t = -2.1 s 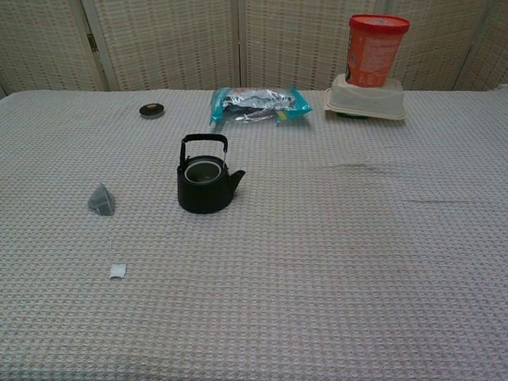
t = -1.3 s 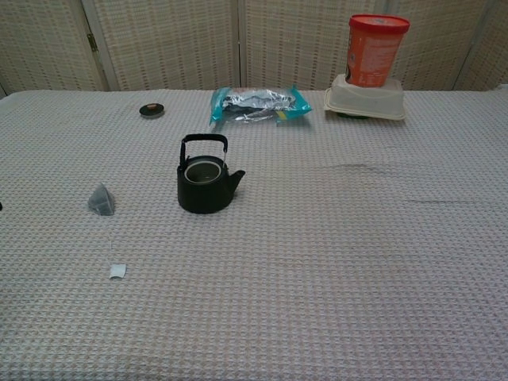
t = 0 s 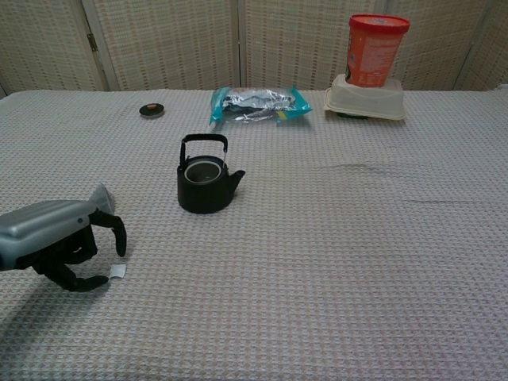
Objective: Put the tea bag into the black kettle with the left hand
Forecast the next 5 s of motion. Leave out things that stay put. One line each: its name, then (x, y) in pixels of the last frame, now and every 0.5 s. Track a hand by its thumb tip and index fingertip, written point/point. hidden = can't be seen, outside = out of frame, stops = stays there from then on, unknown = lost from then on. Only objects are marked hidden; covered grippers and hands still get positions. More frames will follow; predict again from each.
pyramid tea bag: (102, 202) (102, 202) (102, 202) (102, 202) (102, 202) (102, 202) (103, 200) (145, 204) (189, 204) (193, 172) (206, 157)
left robot hand: (107, 279)/(121, 256) (108, 278)/(120, 262) (109, 281)/(121, 265) (114, 283)/(124, 269) (122, 277)/(126, 269) (120, 268)/(122, 263) (114, 236)/(115, 231) (133, 157)/(133, 153) (175, 100)/(177, 97) (207, 74)/(208, 70) (206, 63)/(208, 59)

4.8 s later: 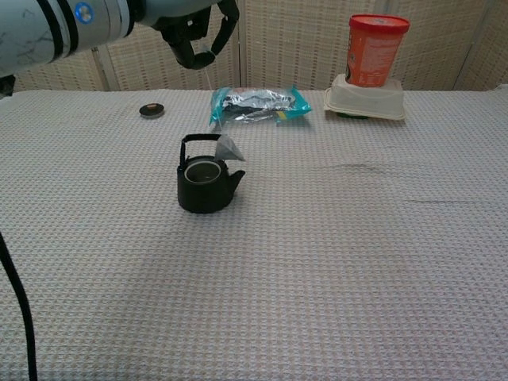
pyramid tea bag: (228, 150) (188, 165) (201, 167) (201, 169) (201, 169) (201, 169) (201, 169) (201, 170) (201, 171) (200, 173) (199, 178)
left robot hand: (212, 56)/(214, 52) (200, 73)/(202, 69) (200, 99)/(201, 95) (191, 150)/(195, 145) (167, 179)/(183, 169) (141, 182)/(184, 127) (171, 191)/(214, 150) (187, 193)/(225, 160) (178, 193)/(214, 164) (175, 197)/(210, 168) (168, 205)/(202, 174)

